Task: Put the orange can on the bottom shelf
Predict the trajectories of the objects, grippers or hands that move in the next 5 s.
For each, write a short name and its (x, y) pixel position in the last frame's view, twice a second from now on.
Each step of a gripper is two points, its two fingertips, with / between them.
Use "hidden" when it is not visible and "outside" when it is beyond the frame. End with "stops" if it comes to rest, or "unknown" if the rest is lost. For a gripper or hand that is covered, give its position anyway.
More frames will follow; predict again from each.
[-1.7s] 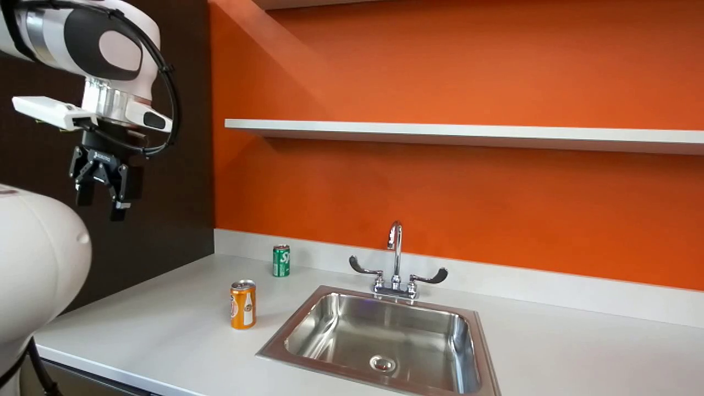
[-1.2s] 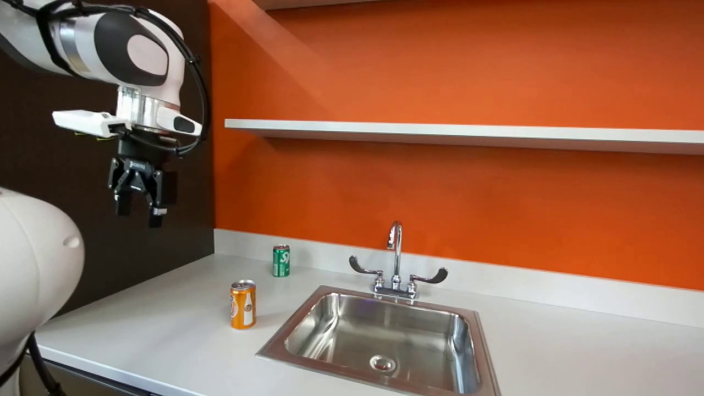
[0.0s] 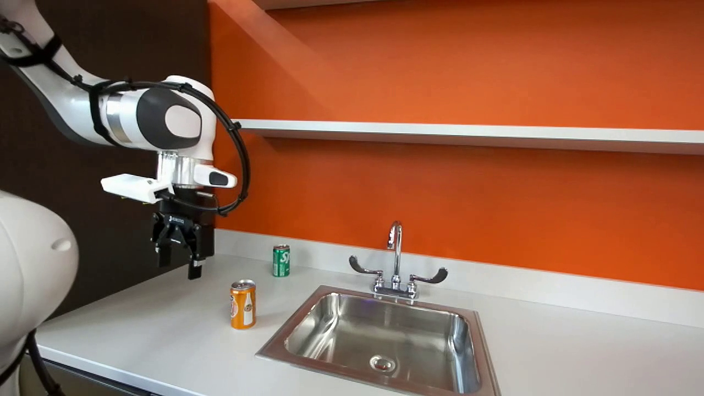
orange can: (243, 305) (243, 305) (243, 305) (243, 305) (243, 305) (243, 304) (242, 303) (242, 302) (234, 294) (220, 263) (204, 224)
gripper: (196, 277)/(165, 267) (205, 297)/(176, 286) (212, 327)/(184, 313) (223, 332)/(197, 318) (236, 322)/(211, 307) (250, 311)/(226, 296) (252, 308)/(228, 293) (248, 306)/(232, 296) (242, 300)/(226, 290) (226, 272)/(210, 264) (205, 227)/(188, 222)

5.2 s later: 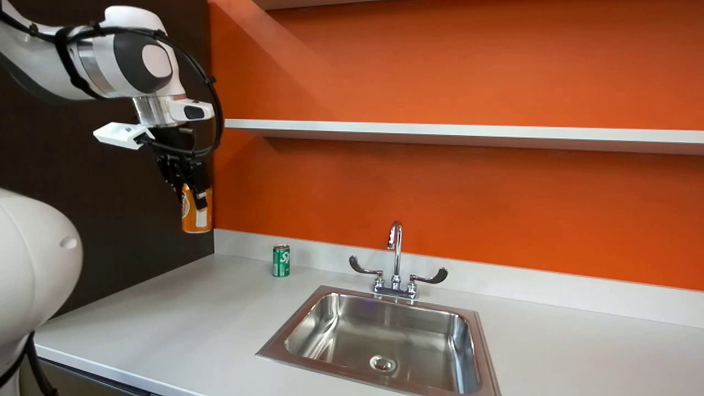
orange can: (197, 208) (203, 165) (223, 114) (238, 85) (258, 77) (268, 79) (273, 87) (277, 95) (280, 100) stops
gripper: (204, 208)/(187, 204) (211, 164)/(195, 160) (232, 115)/(214, 113) (246, 83)/(228, 83) (269, 74)/(252, 75) (276, 77)/(260, 77) (280, 89)/(264, 89) (286, 97)/(271, 97) (288, 102)/(274, 101) (291, 101)/(273, 100) (290, 94)/(268, 93)

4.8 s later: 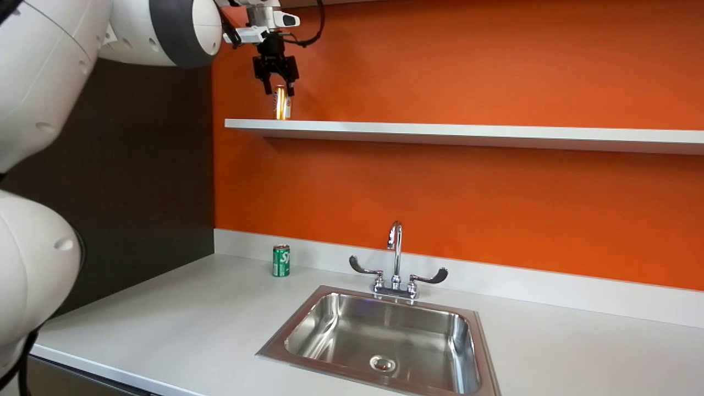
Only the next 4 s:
gripper: (292, 96)/(271, 95) (285, 91)/(263, 90) (274, 75)/(251, 75) (259, 68)/(235, 69) (248, 88)/(225, 86) (250, 130)/(226, 128) (257, 179)/(229, 174) (267, 197)/(236, 191) (281, 199)/(248, 194)

